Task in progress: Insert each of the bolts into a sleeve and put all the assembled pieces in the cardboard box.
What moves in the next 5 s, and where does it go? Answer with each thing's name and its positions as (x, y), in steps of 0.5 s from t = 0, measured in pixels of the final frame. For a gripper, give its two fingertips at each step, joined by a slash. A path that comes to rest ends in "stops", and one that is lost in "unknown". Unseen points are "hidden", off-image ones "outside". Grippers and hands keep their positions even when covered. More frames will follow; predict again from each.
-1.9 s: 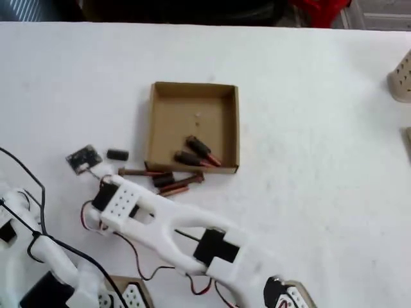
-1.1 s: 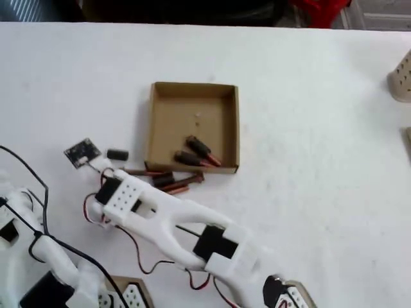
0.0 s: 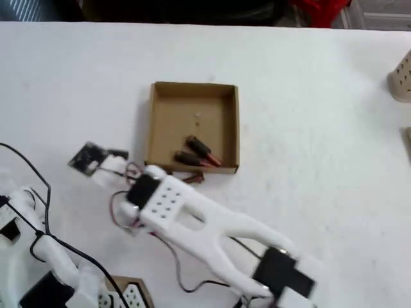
rusty bolt: (141, 173) (141, 173) (141, 173) (141, 172) (140, 171) (140, 169) (133, 176) (130, 179) (129, 181) stops
left gripper: (17, 201)/(31, 196) (31, 193)/(49, 187) (85, 178)/(111, 177) (108, 170)/(137, 171) (109, 168)/(138, 167) (110, 165)/(138, 163) (119, 168)/(133, 166) (122, 170)/(132, 167) (123, 173)/(133, 171) stops
right gripper: (145, 212)/(153, 203) (212, 200)/(222, 193) (223, 202)/(233, 196) (227, 203)/(238, 197) (227, 203)/(238, 197) (227, 203)/(238, 197) (227, 203)/(238, 197) (221, 205)/(231, 199) (211, 188)/(221, 183) (199, 169)/(210, 164) (187, 152)/(199, 146)

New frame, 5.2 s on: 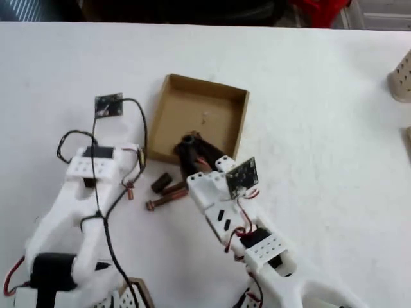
rusty bolt: (130, 185) hidden hidden hidden (159, 104) (171, 109) (182, 113) (183, 115) (187, 118) (191, 124) (190, 133)
left gripper: (125, 175)/(135, 173) (126, 159)/(136, 158) (128, 144)/(138, 143) (136, 123)/(147, 123) (152, 107)/(165, 109) (165, 112)/(179, 114) (176, 116)/(190, 117) (178, 118)/(191, 120) (181, 121)/(194, 123) (182, 122)/(197, 125) (171, 122)/(194, 126)

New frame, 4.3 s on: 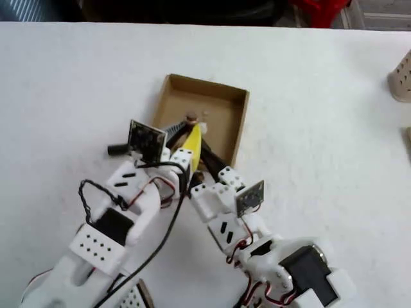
black sleeve: hidden hidden hidden (190, 153) (190, 154) (197, 152) (211, 146) (227, 135) (226, 125) hidden hidden
rusty bolt: (191, 120) (191, 129) (190, 139) (189, 147) (189, 149) (197, 148) (211, 144) (227, 137) (227, 131) (219, 141) (217, 144)
left gripper: (186, 123)/(198, 124) (176, 122)/(195, 125) (165, 122)/(192, 126) (147, 122)/(179, 127) (97, 126)/(130, 124) (73, 148)/(105, 143) (82, 176)/(113, 173) (82, 176)/(113, 173) (82, 176)/(113, 173) (82, 176)/(113, 173) (81, 174)/(111, 170)
right gripper: (184, 151)/(198, 146) (184, 152)/(198, 146) (184, 152)/(197, 146) (184, 153)/(197, 147) (184, 154)/(197, 148) (191, 153)/(204, 147) (204, 147)/(218, 141) (221, 137)/(234, 132) (221, 128)/(233, 124) (211, 136)/(223, 132) (208, 139)/(225, 133)

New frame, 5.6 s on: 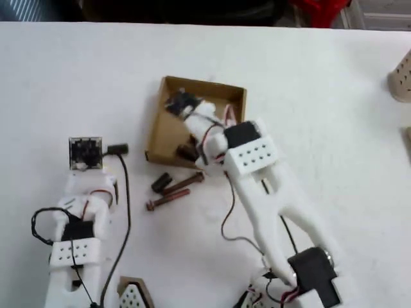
left gripper: (76, 173)/(107, 169) (65, 170)/(96, 165) (55, 167)/(84, 161) (53, 166)/(82, 160) (53, 166)/(82, 160) (53, 166)/(82, 160) (53, 166)/(82, 160) (53, 167)/(82, 160) (54, 168)/(83, 162) (54, 170)/(84, 164) (50, 175)/(80, 169)
right gripper: (205, 152)/(221, 141) (186, 171)/(198, 156) (168, 191)/(175, 170) (163, 193)/(169, 173) (161, 192)/(167, 172) (159, 190)/(165, 172) (159, 189)/(164, 173) (159, 188)/(164, 173) (159, 188)/(163, 172) (159, 187)/(163, 172) (157, 184)/(161, 170)

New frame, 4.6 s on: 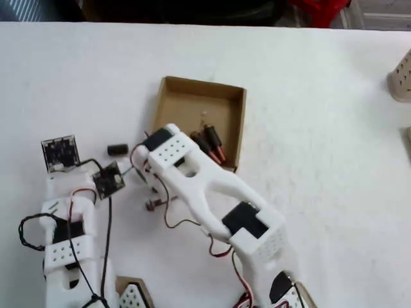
left gripper: (55, 171)/(84, 165) (49, 176)/(79, 170) (44, 182)/(73, 175) (50, 178)/(80, 172) (57, 175)/(87, 169) (47, 177)/(77, 169) (37, 178)/(66, 169) (24, 181)/(53, 167) (23, 178)/(51, 164) (17, 178)/(44, 164) (17, 178)/(44, 164)
right gripper: (159, 187)/(163, 172) (157, 183)/(161, 170) (155, 180)/(159, 167) (156, 182)/(159, 169) (157, 184)/(160, 171) (160, 182)/(163, 167) (164, 179)/(166, 164) (164, 184)/(165, 167) (162, 185)/(164, 167) (169, 198)/(170, 177) (163, 197)/(164, 176)

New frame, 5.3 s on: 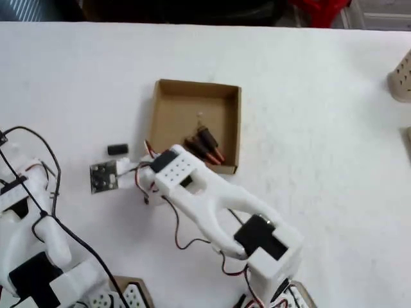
black sleeve: hidden hidden (139, 178) (129, 176) (127, 176) hidden hidden hidden hidden hidden hidden
right gripper: (159, 197)/(161, 175) (156, 191)/(158, 172) (153, 185)/(155, 168) (154, 180)/(158, 162) (135, 184)/(143, 163) (129, 188)/(134, 167) (128, 180)/(132, 168) (139, 173)/(142, 161) (168, 172)/(174, 162) (211, 178)/(219, 170) (254, 183)/(264, 179)

